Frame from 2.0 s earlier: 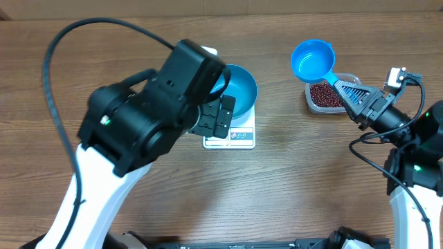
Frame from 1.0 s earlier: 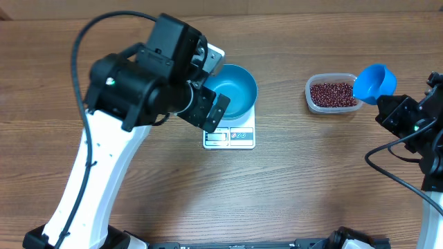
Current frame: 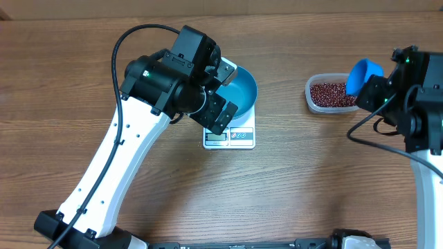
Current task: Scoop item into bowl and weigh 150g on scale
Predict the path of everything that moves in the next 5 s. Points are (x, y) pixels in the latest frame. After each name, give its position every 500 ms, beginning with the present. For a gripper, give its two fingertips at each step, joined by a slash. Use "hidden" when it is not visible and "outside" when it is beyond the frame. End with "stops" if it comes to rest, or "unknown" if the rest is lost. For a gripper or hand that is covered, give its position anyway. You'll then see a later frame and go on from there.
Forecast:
blue measuring scoop: (364, 79) (365, 80) hidden hidden hidden hidden (338, 95) hidden hidden (335, 95) (335, 95)
robot's left gripper: (198, 99)/(230, 119) (199, 95)/(232, 116) (200, 93)/(233, 113) (201, 91)/(234, 112) stops
robot's right gripper: (368, 90)/(368, 90) (365, 89)/(365, 89) (358, 85)/(358, 85) (354, 86)/(354, 86) (346, 92)/(346, 92) (344, 95)/(344, 95) (343, 97)/(343, 97) (336, 100)/(336, 100) (328, 102)/(328, 102) stops

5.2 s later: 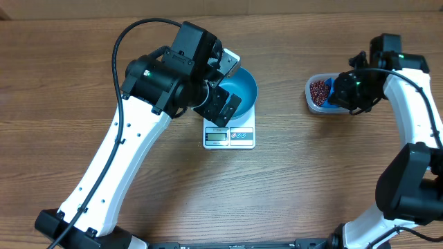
blue measuring scoop: (334, 94) (335, 93) (335, 93) (337, 93) (339, 93) (338, 92) (340, 86) (341, 76) (341, 72) stops
robot's left gripper: (202, 89)/(235, 110) (202, 89)/(235, 110) (201, 91)/(234, 112) (201, 91)/(234, 112) (201, 91)/(234, 112) (201, 92)/(233, 113) (201, 93)/(233, 113) (208, 97)/(225, 108) (216, 107)/(216, 107) (228, 122)/(228, 122) (230, 128)/(230, 129)
robot's right gripper: (331, 102)/(331, 102) (340, 101)/(340, 101) (338, 106)/(338, 106) (341, 104)/(341, 104) (347, 105)/(347, 105) (346, 104)/(346, 104) (349, 99)/(349, 99) (350, 92)/(350, 92) stops

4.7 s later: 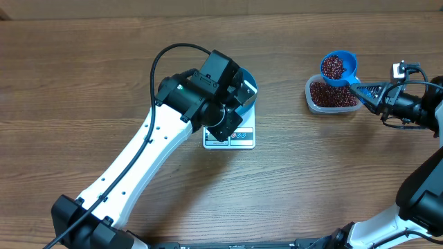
robot's left gripper: (229, 123)/(229, 123) (236, 131)/(236, 131) (236, 134)/(236, 135) (239, 131)/(239, 131) (238, 135)/(238, 136) (237, 138)/(237, 138) (238, 138)/(238, 138) (237, 137)/(237, 137) stops

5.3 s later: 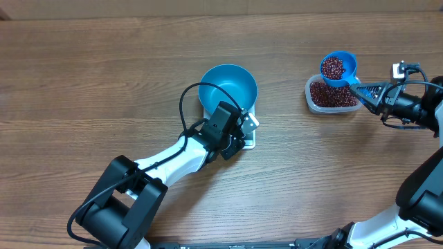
robot's left gripper: (235, 135)/(235, 135) (234, 134)/(234, 134) (233, 134)/(233, 134) (234, 134)/(234, 134) (234, 134)/(234, 134) (235, 135)/(235, 135) (235, 135)/(235, 135) (235, 135)/(235, 135) (235, 128)/(235, 128) (229, 131)/(229, 131) (224, 133)/(224, 133)

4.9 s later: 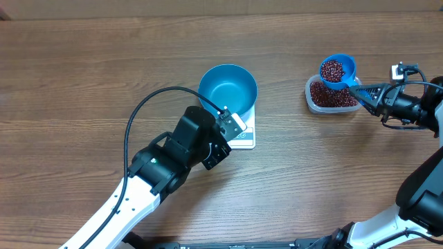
robot's left gripper: (224, 133)/(224, 133) (212, 119)/(235, 149) (204, 127)/(230, 154) (199, 127)/(226, 153) (195, 130)/(220, 160) (201, 137)/(219, 171) (188, 127)/(205, 160) (187, 125)/(203, 159) (184, 124)/(200, 156) stops

